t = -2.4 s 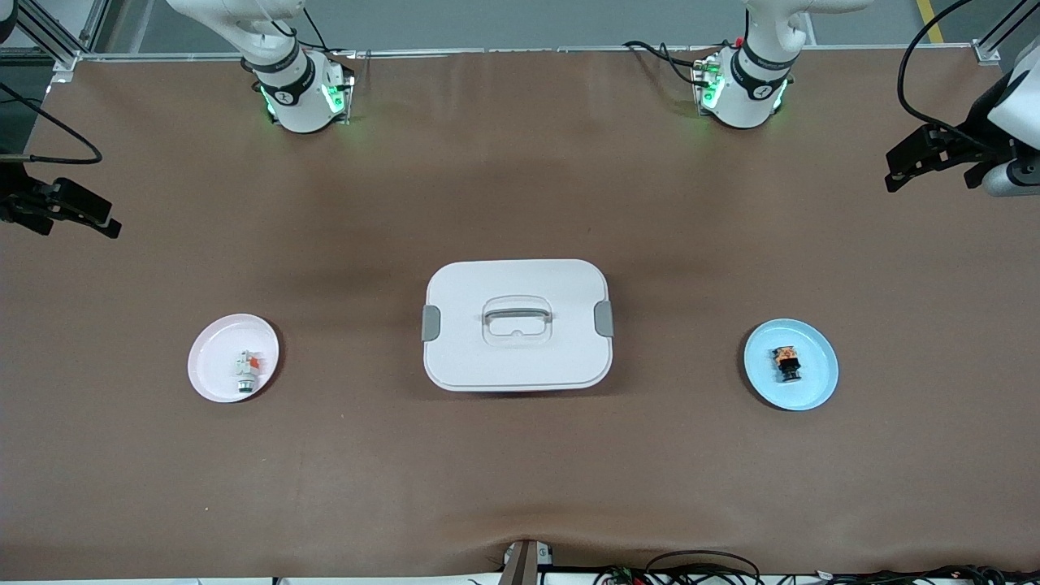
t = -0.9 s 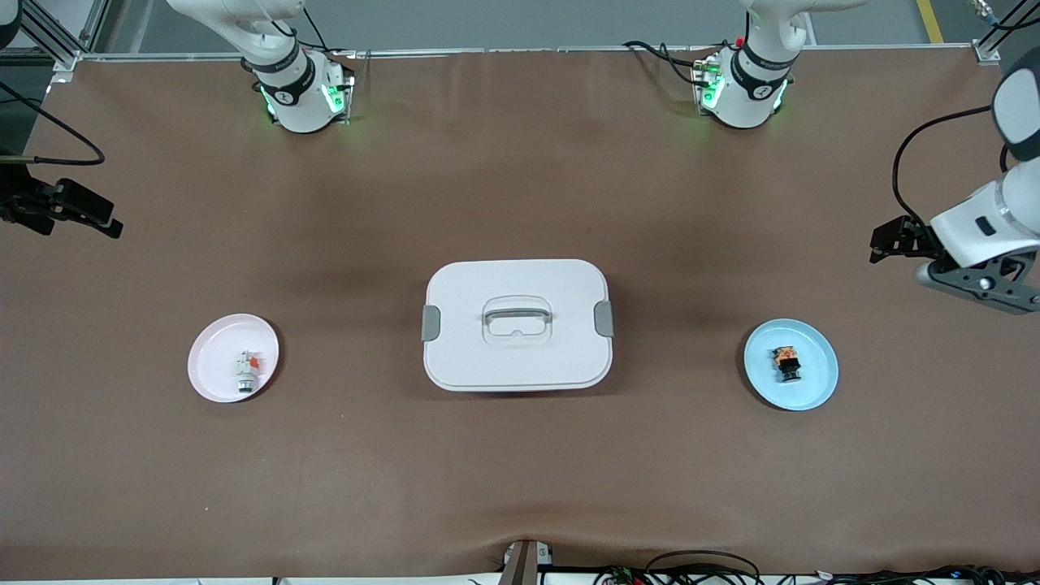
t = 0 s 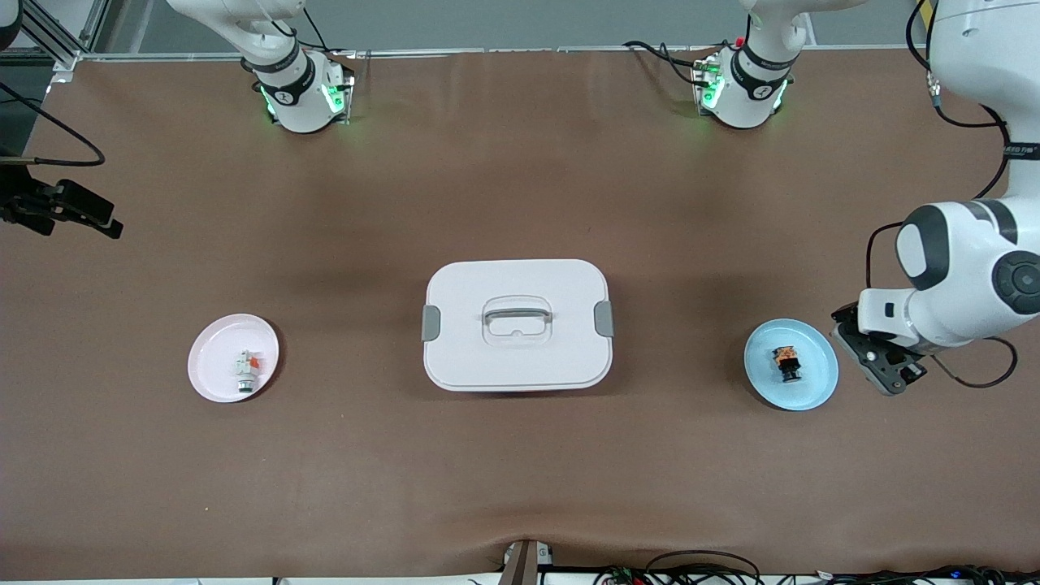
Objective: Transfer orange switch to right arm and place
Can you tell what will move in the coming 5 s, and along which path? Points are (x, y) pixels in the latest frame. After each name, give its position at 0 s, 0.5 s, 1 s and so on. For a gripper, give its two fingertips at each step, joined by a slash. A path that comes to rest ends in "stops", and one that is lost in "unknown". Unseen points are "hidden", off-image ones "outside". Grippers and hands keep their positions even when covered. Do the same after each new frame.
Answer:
orange and black switch: (786, 362) (786, 362) (786, 362) (786, 362) (786, 362) (786, 362) (786, 362) (786, 362) (783, 362) (779, 361) (710, 340)
robot's left gripper: (836, 335)/(871, 375) (820, 342)/(845, 386) (802, 340)/(825, 382) (792, 347)/(812, 389) (788, 348)/(807, 389) (787, 346)/(805, 387) (784, 347)/(802, 388) (784, 356)/(796, 387) (787, 359)/(800, 390) (790, 348)/(803, 384) (707, 344)/(723, 383)

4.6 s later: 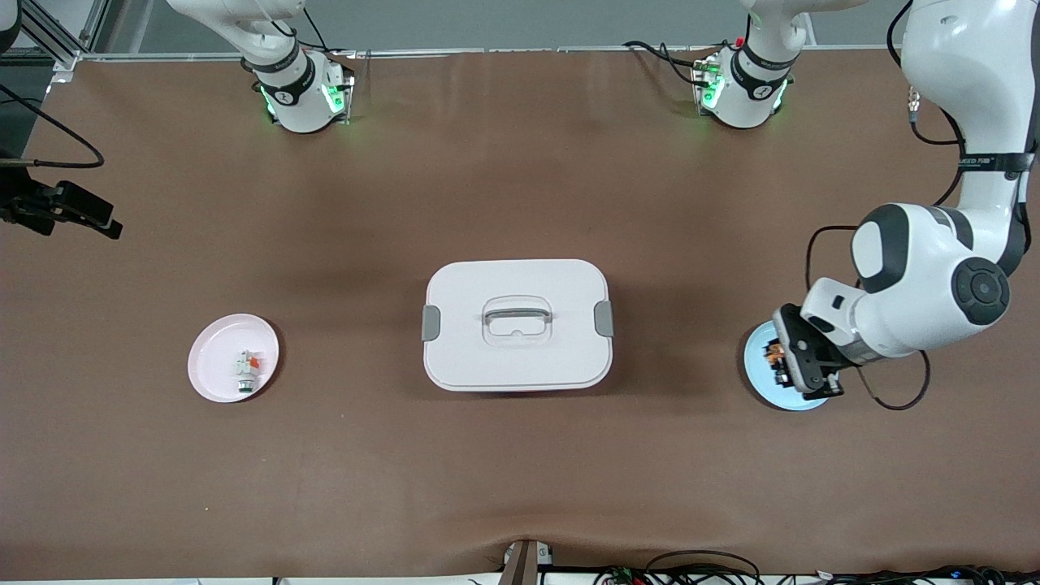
orange and black switch: (778, 361) (686, 333) (594, 306) (549, 282) (511, 259) (473, 236) (461, 237) stops
robot's left gripper: (773, 347)/(787, 384) (683, 338)/(700, 378) (588, 295)/(605, 339) (502, 241)/(522, 286) (478, 224)/(493, 270) (466, 221)/(477, 266) (456, 220)/(466, 264) stops
robot's right gripper: (54, 229)/(117, 233) (55, 229)/(117, 233) (70, 227)/(126, 230) (141, 229)/(178, 224) (222, 231)/(253, 224) (300, 227)/(334, 227) (353, 233)/(388, 236) (402, 244)/(439, 250) (438, 238)/(477, 243) (447, 236)/(489, 240) (445, 237)/(487, 242)

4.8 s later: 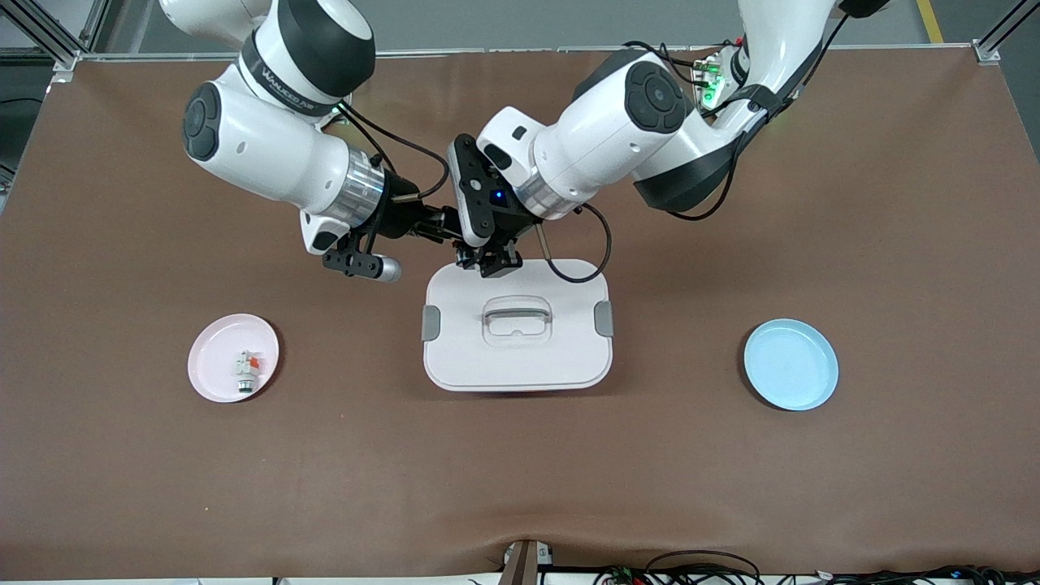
orange and black switch: (460, 236) (460, 236) (460, 236) (460, 236) (460, 236) (464, 241) (465, 243) (461, 251) (429, 272) (347, 293) (272, 311)
robot's left gripper: (456, 222)/(465, 265) (455, 221)/(464, 264) (453, 220)/(462, 263) (453, 220)/(463, 263) (453, 220)/(463, 263) (450, 211)/(468, 267) (450, 208)/(469, 266) (457, 203)/(476, 260) (493, 200)/(518, 260) (571, 197)/(604, 257) (667, 214)/(721, 262)
robot's right gripper: (445, 237)/(487, 242) (448, 238)/(487, 243) (462, 241)/(482, 243) (462, 241)/(482, 243) (462, 241)/(482, 243) (463, 242)/(479, 244) (462, 243)/(477, 245) (462, 244)/(476, 246) (421, 266)/(436, 267) (339, 288)/(355, 286) (253, 308)/(271, 304)

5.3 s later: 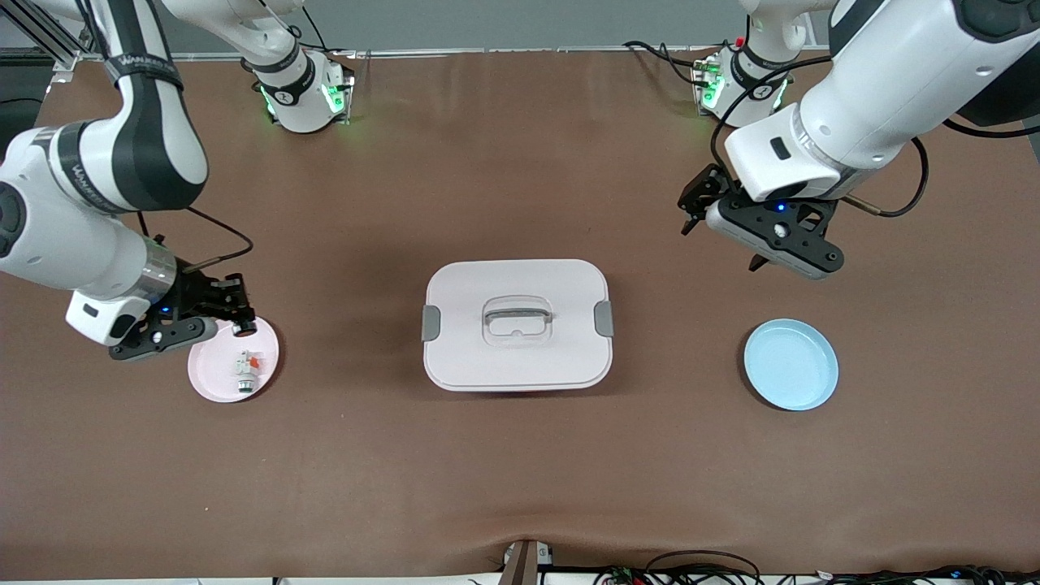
orange and black switch: (244, 317) (208, 332) (193, 342) (191, 350) (192, 356) (203, 359) (215, 362) stops
robot's left gripper: (687, 231)/(750, 263) (708, 257)/(775, 265) (802, 282)/(870, 275) (842, 285)/(915, 277) (865, 284)/(939, 280) (894, 270)/(971, 261) (898, 219)/(971, 209) (884, 209)/(957, 200) (876, 213)/(948, 206) stops
robot's right gripper: (226, 315)/(243, 310) (183, 331)/(200, 325) (174, 335)/(190, 325) (187, 342)/(196, 327) (175, 362)/(182, 347) (193, 366)/(199, 351) (203, 368)/(208, 354) (207, 369)/(211, 355) (209, 373)/(217, 353) (199, 384)/(216, 342) (181, 383)/(200, 340)

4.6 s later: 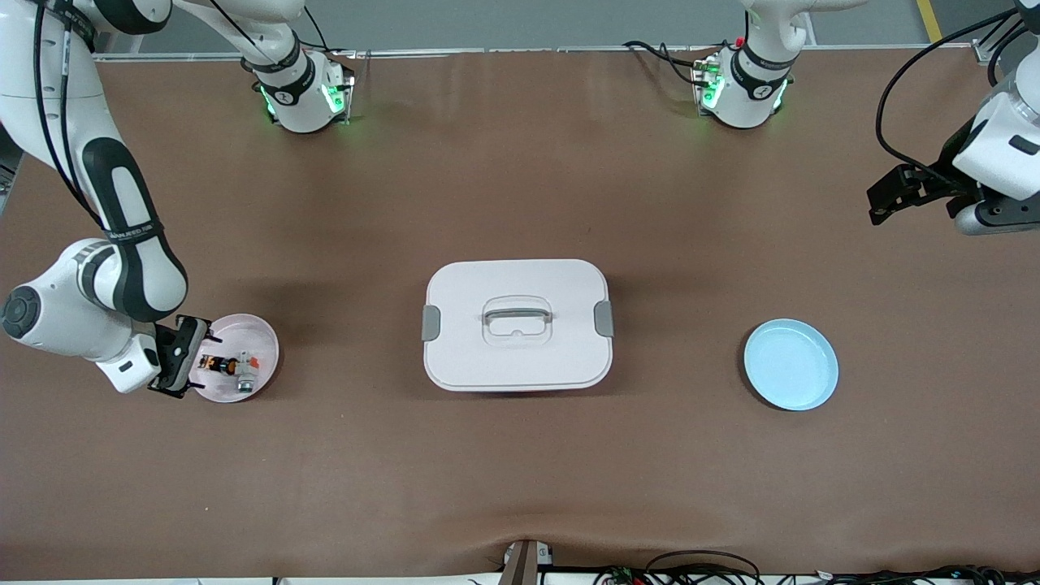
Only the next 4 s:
robot's left gripper: (875, 220)/(946, 213) (875, 219)/(947, 213) (875, 219)/(947, 213) (876, 219)/(948, 212) (879, 219)/(951, 212) (882, 217)/(954, 212) (884, 215)/(957, 210) (881, 205)/(952, 201) (886, 197)/(958, 193)
robot's right gripper: (198, 384)/(215, 342) (172, 381)/(194, 339) (125, 360)/(165, 331) (84, 312)/(134, 304) (64, 288)/(114, 299) (59, 266)/(115, 272) (44, 249)/(107, 249) (32, 229)/(98, 228) (37, 222)/(102, 222)

